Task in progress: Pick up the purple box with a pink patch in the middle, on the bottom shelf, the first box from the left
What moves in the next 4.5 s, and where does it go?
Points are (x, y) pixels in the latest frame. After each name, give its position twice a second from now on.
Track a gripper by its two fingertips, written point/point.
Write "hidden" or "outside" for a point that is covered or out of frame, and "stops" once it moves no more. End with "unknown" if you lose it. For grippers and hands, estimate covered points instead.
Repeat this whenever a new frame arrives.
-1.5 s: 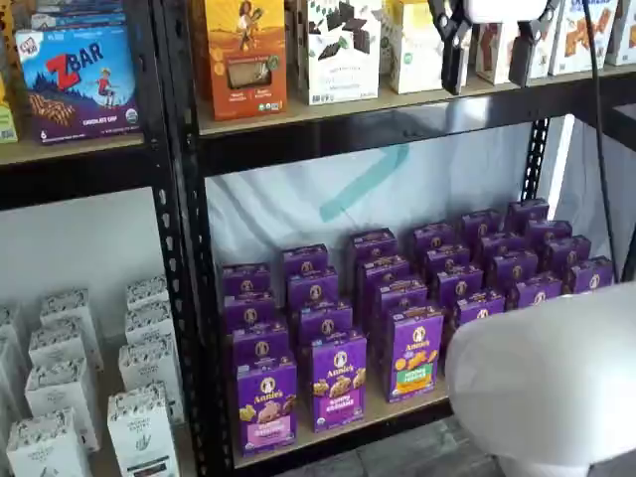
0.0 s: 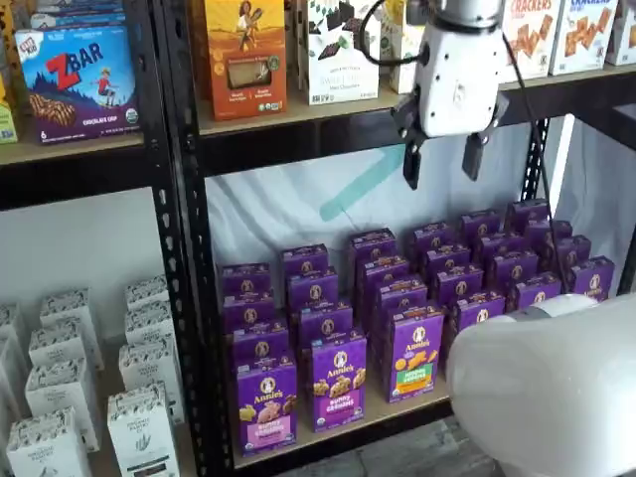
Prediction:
white gripper with black fingers: (412, 189)/(472, 180) (388, 226)/(443, 219) (371, 260)/(425, 255) (358, 312)/(410, 306) (347, 352)/(398, 343) (329, 373)/(378, 364) (311, 382)/(359, 371) (303, 383)/(346, 372) (292, 377)/(335, 368) (283, 370)/(326, 363)

